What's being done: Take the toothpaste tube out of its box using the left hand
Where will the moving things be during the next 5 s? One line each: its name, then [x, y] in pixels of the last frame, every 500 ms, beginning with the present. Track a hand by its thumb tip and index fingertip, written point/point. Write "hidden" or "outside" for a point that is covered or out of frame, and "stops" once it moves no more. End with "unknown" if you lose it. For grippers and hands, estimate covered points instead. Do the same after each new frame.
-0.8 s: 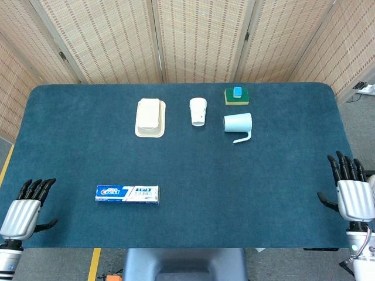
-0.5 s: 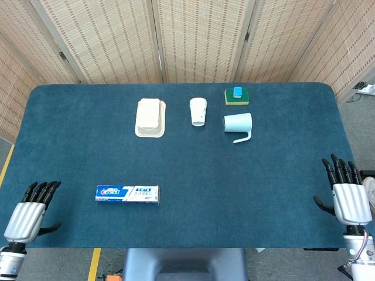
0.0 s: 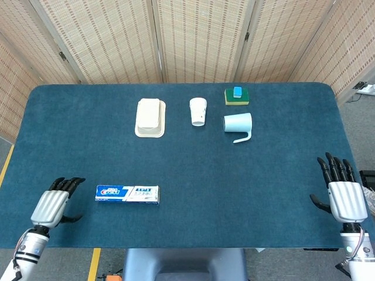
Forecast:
blue and white toothpaste box: [127, 194] [127, 194] [127, 194] [128, 194] [128, 194] [128, 193] [128, 192] [134, 190] [125, 175] [112, 162] [107, 148]
blue and white toothpaste tube: hidden hidden hidden hidden hidden hidden hidden hidden hidden [114, 163] [119, 153]
left robot hand: [81, 217]/[84, 179] [94, 208]/[93, 172] [99, 206]/[99, 172] [104, 204]/[105, 173] [106, 203]/[107, 177] [106, 202]/[106, 180] [105, 200]/[106, 179] [110, 194]/[113, 173] [104, 180]/[111, 155] [104, 168]/[111, 145] [103, 155]/[113, 134]

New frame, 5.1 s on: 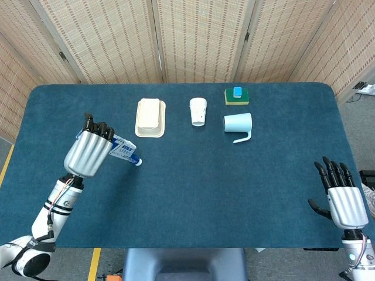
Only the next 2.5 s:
blue and white toothpaste box: [106, 145] [102, 131] [116, 120] [125, 132] [122, 160] [115, 166]
blue and white toothpaste tube: [120, 151] [125, 146] [153, 143] [164, 140] stops
left robot hand: [103, 152]/[113, 132] [100, 139]/[110, 124] [107, 131]/[117, 116] [107, 139]/[114, 121] [104, 167]/[108, 141] [96, 179]/[101, 138]

